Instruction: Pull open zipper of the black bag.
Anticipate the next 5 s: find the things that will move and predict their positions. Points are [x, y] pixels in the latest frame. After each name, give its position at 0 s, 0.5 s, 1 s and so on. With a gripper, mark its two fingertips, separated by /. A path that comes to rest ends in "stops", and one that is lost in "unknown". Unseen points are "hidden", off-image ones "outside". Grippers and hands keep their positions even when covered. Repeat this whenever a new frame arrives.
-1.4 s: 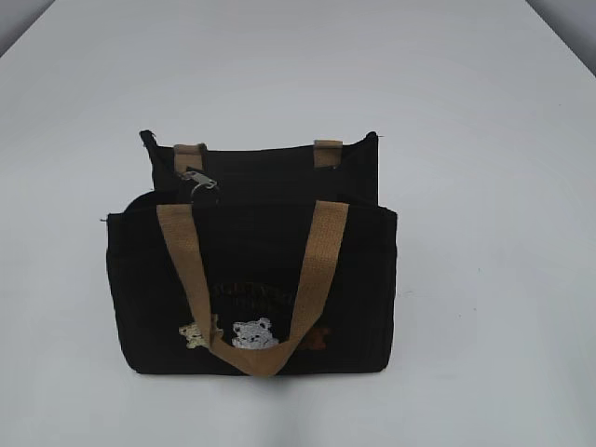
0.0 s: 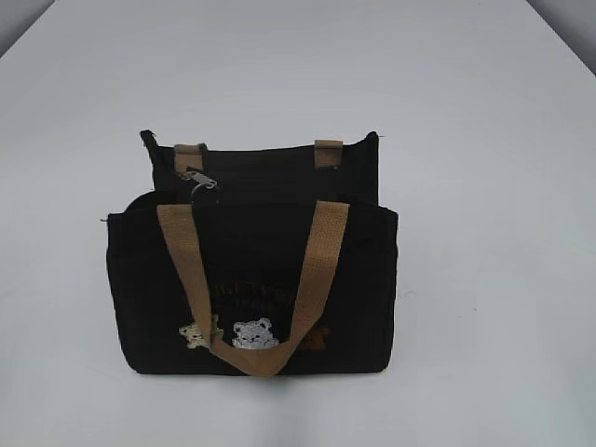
metal zipper pull with ring: [201, 185] [201, 185] [201, 185] [200, 184] [208, 188] [207, 188] [217, 185] [293, 178] [333, 174] hidden hidden
robot's left gripper: outside outside [127, 187]/[155, 169] [175, 189]/[193, 178] [191, 167]/[194, 166] [192, 166]/[194, 165] [193, 166]/[195, 165] [198, 164]/[200, 162] [193, 168]/[195, 167] [193, 171]/[196, 169] [87, 162]/[115, 158]
robot's right gripper: outside outside outside [389, 166]/[417, 140] [211, 165]/[230, 136] [205, 192]/[220, 168] [219, 182]/[221, 178] [269, 163]/[269, 163] [404, 175]/[404, 175] [453, 187]/[456, 185] [456, 194]/[496, 172]

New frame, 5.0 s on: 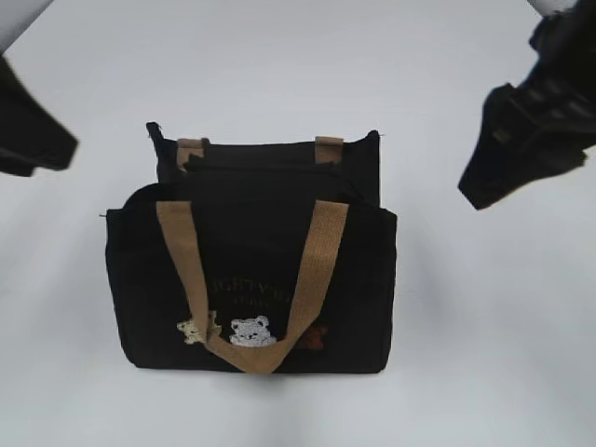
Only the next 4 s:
robot's left gripper: [63, 163]/[92, 161] outside stops
robot's right gripper: [465, 197]/[506, 175] outside outside stops

